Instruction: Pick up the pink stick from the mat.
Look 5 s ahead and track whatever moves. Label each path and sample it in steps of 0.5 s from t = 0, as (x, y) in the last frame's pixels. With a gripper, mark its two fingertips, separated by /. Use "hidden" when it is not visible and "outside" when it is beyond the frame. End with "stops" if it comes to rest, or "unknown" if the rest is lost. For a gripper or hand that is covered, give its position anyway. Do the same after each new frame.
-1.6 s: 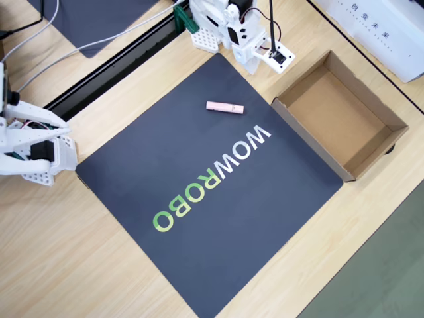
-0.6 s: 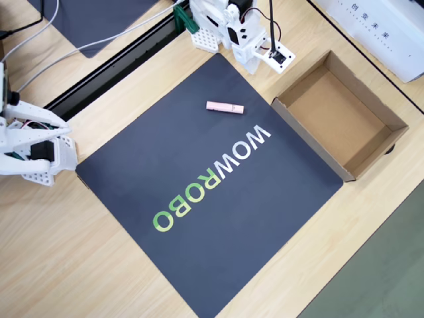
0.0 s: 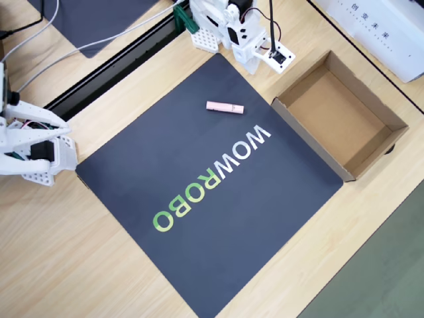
gripper: (252, 73)/(252, 73) (252, 73)/(252, 73) (252, 73)/(252, 73) (252, 73)/(252, 73) (253, 74)/(253, 74) (245, 85)/(245, 85) (230, 101)/(230, 101) (217, 97)/(217, 97) (217, 98)/(217, 98) (222, 102)/(231, 114) (220, 99)/(229, 113)

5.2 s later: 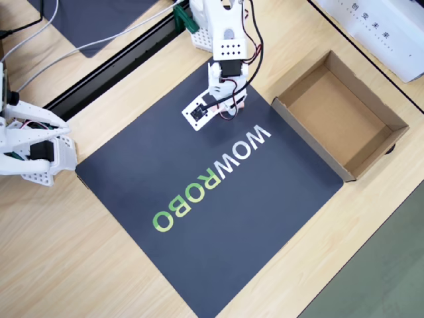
pink stick: (226, 106) (234, 101) (242, 96) (250, 91) (301, 89) (332, 99) (335, 113) (332, 116) stops
gripper: (221, 102)/(227, 111) (221, 103)/(225, 108) (224, 117)/(229, 120) (250, 99)/(257, 99) (296, 95)/(302, 92) (327, 104)/(332, 100) (333, 117)/(340, 111) (332, 117)/(357, 96) (332, 117)/(333, 117) (332, 101)/(332, 101) (321, 68)/(321, 68)

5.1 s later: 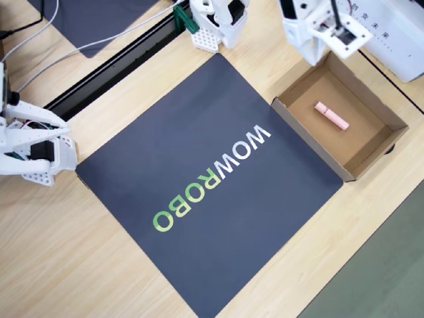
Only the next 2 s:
gripper: (316, 64)/(316, 64) (293, 69)/(293, 69) (275, 80)/(275, 80) (262, 80)/(262, 80) (251, 73)/(251, 73)

